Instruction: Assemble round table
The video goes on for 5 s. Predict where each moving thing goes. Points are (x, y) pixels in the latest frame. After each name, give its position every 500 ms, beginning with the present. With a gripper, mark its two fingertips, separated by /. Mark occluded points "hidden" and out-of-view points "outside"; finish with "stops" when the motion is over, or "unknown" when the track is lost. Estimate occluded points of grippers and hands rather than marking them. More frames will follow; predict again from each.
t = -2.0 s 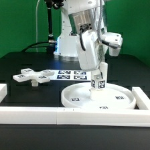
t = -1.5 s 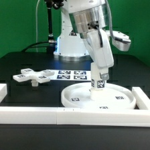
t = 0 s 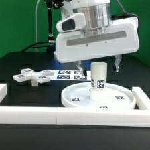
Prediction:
gripper: (87, 76)/(113, 72) (87, 77)/(108, 71) (91, 78)/(105, 71) (95, 78)/(102, 71) (103, 79)/(99, 72) (108, 79)/(96, 72) (105, 78)/(97, 74) (104, 79)/(97, 74) (99, 79)/(101, 75) (95, 79)/(103, 75) (92, 78)/(107, 77)

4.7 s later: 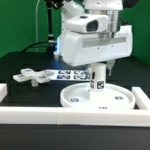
gripper: (93, 79)/(104, 76) (93, 78)/(108, 77) (91, 77)/(107, 78) (92, 77)/(104, 79) (96, 76)/(104, 80) (96, 76)/(105, 80) (94, 75)/(113, 79) (89, 77)/(115, 76) (89, 78)/(114, 75) (96, 79)/(111, 74) (101, 80)/(109, 74)

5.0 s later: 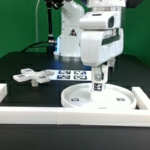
white cylindrical table leg: (100, 79) (100, 79) (100, 79) (100, 79) (100, 79) (100, 80) (99, 80) (96, 80) (96, 80) (98, 80) (100, 80)
white round tabletop: (99, 98) (99, 98) (99, 98) (99, 98) (99, 99) (99, 99) (98, 99) (96, 99) (96, 99) (98, 99) (99, 99)
gripper: (101, 80)/(109, 74) (109, 80)/(103, 75) (110, 81)/(97, 76) (109, 81)/(92, 76) (105, 80)/(94, 77) (102, 82)/(97, 77) (99, 82)/(100, 77) (89, 81)/(99, 78) (88, 80)/(103, 79) (90, 79)/(106, 79) (93, 79)/(108, 81)

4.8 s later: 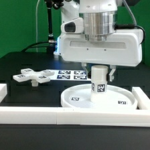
gripper: (92, 79)/(108, 80) (94, 78)/(107, 81) (98, 78)/(105, 82) (99, 77)/(107, 83) (106, 67)/(124, 71) (105, 65)/(123, 69) (98, 66)/(121, 67) (95, 68)/(118, 68) (66, 70)/(90, 70) (64, 70)/(87, 70) (40, 70)/(62, 71)

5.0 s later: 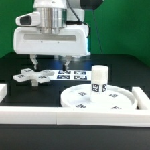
gripper: (40, 70)/(62, 71) (35, 70)/(58, 71) (24, 69)/(46, 69) (24, 70)/(45, 70) (23, 71)/(45, 71) (24, 72)/(45, 73) (24, 72)/(45, 73) (24, 73)/(45, 74) (25, 74)/(45, 75) (25, 75)/(45, 76) (26, 76)/(44, 77)

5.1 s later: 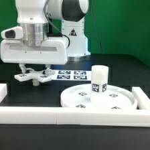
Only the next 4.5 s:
white cross-shaped table base: (35, 75) (45, 73) (65, 66) (81, 58) (89, 53) (96, 51) (101, 52) (103, 55) (101, 57) (101, 61)
gripper: (26, 76)/(43, 77) (32, 76)/(46, 77) (58, 68)/(72, 68) (68, 63)/(83, 63) (81, 52)/(98, 52) (84, 51)/(101, 50) (92, 53)/(109, 52) (94, 55)/(111, 54) (92, 57)/(109, 56) (91, 62)/(108, 61)

